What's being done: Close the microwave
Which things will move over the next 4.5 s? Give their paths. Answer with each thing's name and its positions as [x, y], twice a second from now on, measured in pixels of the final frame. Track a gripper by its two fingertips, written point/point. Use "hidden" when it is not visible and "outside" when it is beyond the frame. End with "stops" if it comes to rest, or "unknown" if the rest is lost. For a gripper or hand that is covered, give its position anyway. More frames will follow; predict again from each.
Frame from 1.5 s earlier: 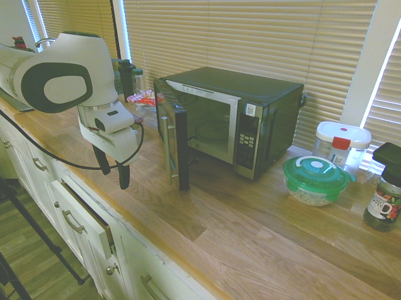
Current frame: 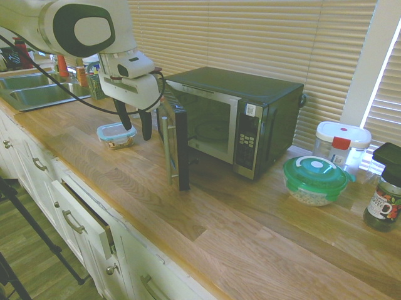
microwave door: [170, 129] [177, 128] [184, 126] [191, 124] [193, 123] stops
robot gripper: [128, 129]/[147, 140] [151, 122]/[170, 131] [174, 114]/[193, 123] [188, 108]/[208, 117] [189, 106]/[210, 115] [190, 104]/[211, 113] [190, 106]/[211, 115] [182, 107]/[203, 116] [160, 120]/[181, 130] [147, 134]/[167, 145]

